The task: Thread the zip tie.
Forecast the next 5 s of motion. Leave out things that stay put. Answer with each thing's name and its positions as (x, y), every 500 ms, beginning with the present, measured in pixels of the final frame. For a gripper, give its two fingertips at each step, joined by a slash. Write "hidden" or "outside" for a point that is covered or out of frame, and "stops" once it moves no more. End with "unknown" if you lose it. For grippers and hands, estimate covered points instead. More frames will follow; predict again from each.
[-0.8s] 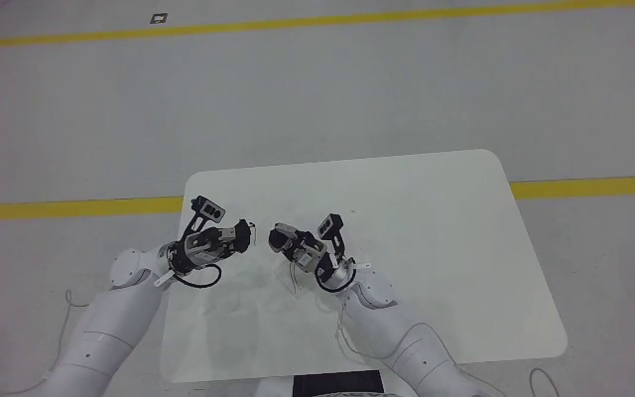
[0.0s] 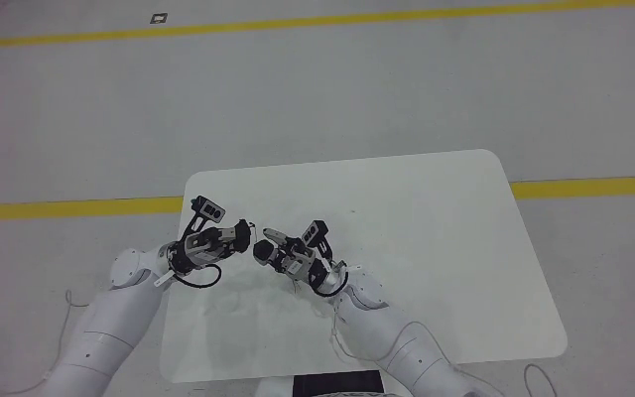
robot's right gripper: (267, 228)/(255, 246) (262, 224)/(252, 238) (270, 220)/(259, 232) (280, 215)/(268, 227) (276, 222)/(276, 222) (282, 222)/(282, 223) (281, 223)/(281, 223) (282, 225)/(282, 225) (288, 222)/(288, 223) (301, 218)/(292, 228) (336, 206)/(306, 234)

